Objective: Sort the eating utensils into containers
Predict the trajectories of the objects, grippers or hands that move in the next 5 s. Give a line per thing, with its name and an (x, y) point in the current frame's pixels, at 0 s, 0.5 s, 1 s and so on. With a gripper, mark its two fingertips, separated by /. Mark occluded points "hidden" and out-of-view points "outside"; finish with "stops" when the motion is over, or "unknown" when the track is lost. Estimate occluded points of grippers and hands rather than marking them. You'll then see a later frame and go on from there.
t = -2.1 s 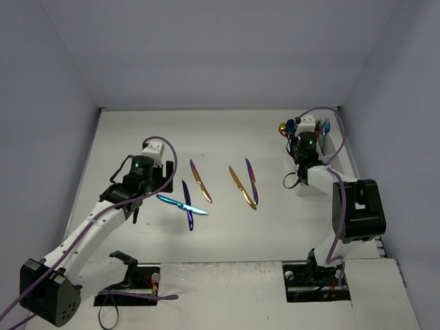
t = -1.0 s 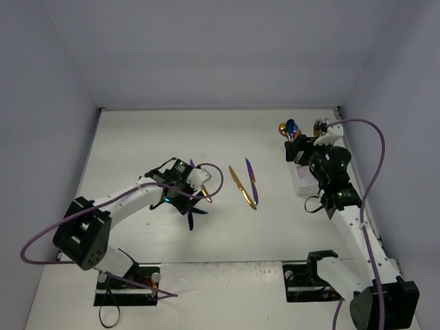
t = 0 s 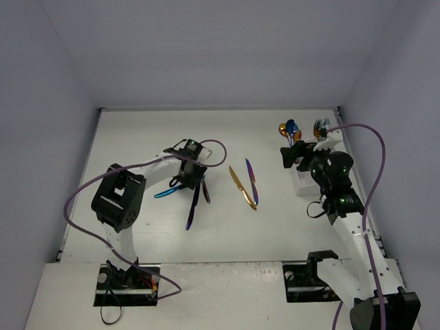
light blue metallic knife: (179, 187) (178, 186) (178, 185) (179, 184) (189, 177) (208, 164) (217, 160) (219, 155) (241, 148) (307, 130) (338, 146)
robot's left gripper: (181, 181)/(191, 187) (169, 186)/(180, 193) (172, 187)/(177, 190) (175, 188)/(178, 189) (181, 181)/(184, 183) (198, 165)/(201, 166) (215, 165)/(218, 167) (215, 162)/(218, 164) (211, 160)/(220, 165) (174, 165)/(193, 170) (162, 177)/(181, 181)
robot's right gripper: (282, 148)/(303, 146) (280, 151)/(302, 148) (278, 154)/(302, 150) (275, 155)/(298, 152) (256, 152)/(277, 148) (228, 154)/(248, 152) (219, 146)/(235, 146) (220, 149)/(223, 149) (222, 148)/(224, 148) (300, 126)/(302, 127) (351, 139)/(353, 140)

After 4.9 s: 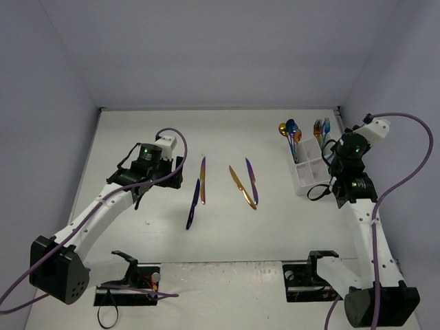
light blue metallic knife: (338, 146) hidden hidden (329, 155) (329, 155) (329, 155) (329, 155) hidden (329, 155) stops
dark indigo knife: (194, 204) (194, 204) (194, 204) (194, 204) (194, 204) (194, 204) (193, 204) (192, 202) (197, 187) (206, 180) (218, 172)
robot's left gripper: (162, 175)/(181, 179) (163, 178)/(182, 182) (165, 179)/(184, 183) (170, 186)/(189, 187) (178, 199)/(197, 202) (184, 204)/(197, 206) (191, 205)/(195, 205) (189, 205)/(192, 205) (192, 188)/(196, 189) (205, 179)/(208, 181) (209, 176)/(212, 178)
robot's right gripper: (349, 137)/(351, 139) (349, 154)/(351, 155) (341, 158)/(343, 160) (336, 149)/(352, 159) (337, 138)/(359, 151) (328, 140)/(350, 152) (323, 142)/(345, 153) (304, 141)/(327, 148) (253, 150)/(273, 150) (210, 159)/(228, 159) (208, 161)/(211, 161)

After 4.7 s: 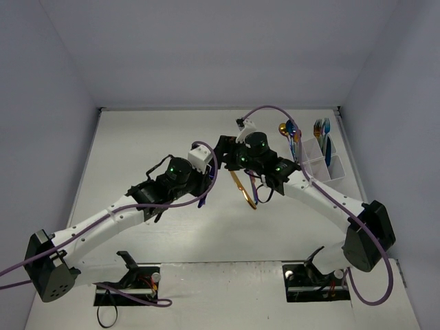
dark indigo knife: (209, 180) (222, 169) (256, 153) (320, 140) hidden hidden hidden (333, 159) hidden hidden (333, 159)
iridescent copper-purple knife: (203, 181) (203, 181) (203, 181) (203, 181) (203, 181) (203, 181) (203, 181) (203, 181) (203, 181) (206, 177) (213, 164)
robot's left gripper: (207, 179)/(211, 181) (210, 176)/(213, 178) (189, 172)/(212, 179) (175, 187)/(199, 192) (176, 191)/(199, 195) (179, 190)/(201, 193) (189, 183)/(208, 184) (197, 185)/(207, 186) (202, 183)/(206, 183) (201, 185)/(204, 185) (209, 168)/(212, 168)
robot's right gripper: (205, 159)/(221, 159) (209, 160)/(210, 160) (262, 138)/(264, 138) (340, 130)/(342, 131) (344, 134)/(347, 135) (333, 146)/(339, 148) (329, 130)/(350, 137) (316, 138)/(340, 144) (310, 141)/(335, 147) (294, 143)/(319, 145) (250, 151)/(269, 152)

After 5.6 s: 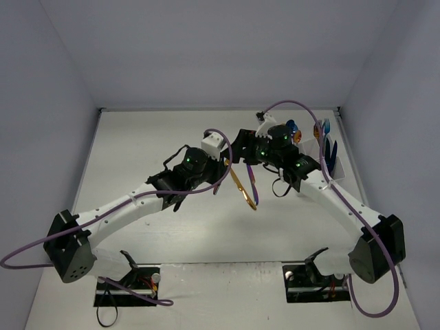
iridescent copper-purple knife: (224, 166) (229, 164) (264, 158) (323, 147) (337, 147) (335, 157) stops
gold knife: (242, 187) (242, 187) (242, 187) (242, 187) (242, 187) (242, 187) (242, 187) (242, 187) (241, 183) (237, 174) (267, 140)
robot's left gripper: (224, 167)/(227, 169) (227, 167)/(230, 169) (209, 167)/(230, 175) (182, 189)/(204, 190) (183, 192)/(204, 191) (181, 192)/(203, 191) (163, 175)/(185, 175) (141, 169)/(165, 170) (138, 172)/(163, 173) stops
robot's right gripper: (223, 152)/(238, 152) (229, 149)/(230, 149) (264, 143)/(266, 143) (337, 137)/(339, 138) (343, 139)/(345, 140) (322, 140)/(336, 143) (254, 161)/(269, 156) (238, 197)/(250, 191) (239, 193)/(245, 190) (240, 188)/(242, 187) (277, 136)/(280, 135)

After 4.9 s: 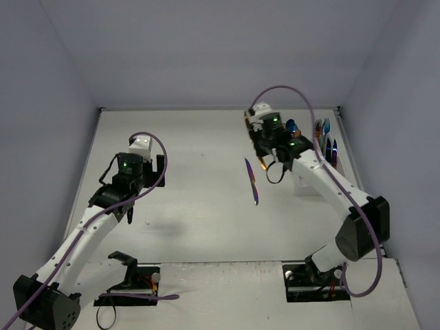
gold knife: (254, 141) (316, 138) hidden hidden (335, 157) (335, 157) (335, 157) (335, 157) (335, 157) hidden (334, 157)
iridescent rainbow knife: (252, 181) (252, 181) (252, 181) (252, 181) (252, 181) (252, 181) (251, 181) (250, 181) (270, 144) (310, 126) (337, 144)
robot's right gripper: (255, 147)/(259, 146) (335, 135)/(338, 135) (334, 154)/(337, 155) (329, 152)/(342, 155) (273, 148)/(295, 147) (250, 181)/(271, 177) (246, 187)/(260, 184) (249, 185)/(252, 184) (246, 171)/(249, 170) (317, 128)/(321, 128) (337, 150)/(341, 150)

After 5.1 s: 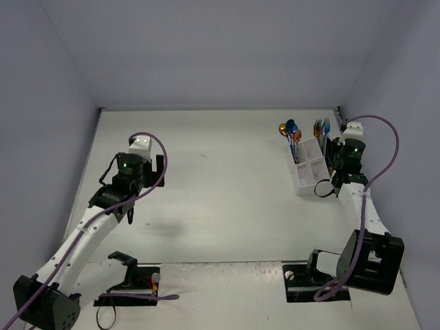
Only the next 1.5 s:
iridescent rainbow knife: (340, 149) (337, 157) stops
robot's left gripper: (135, 170)/(160, 171) (135, 170)/(160, 171) (135, 171)/(159, 172) (126, 173)/(152, 174)
robot's right gripper: (337, 153)/(341, 154) (332, 155)/(350, 160) (336, 143)/(369, 152) (338, 161)/(374, 170)

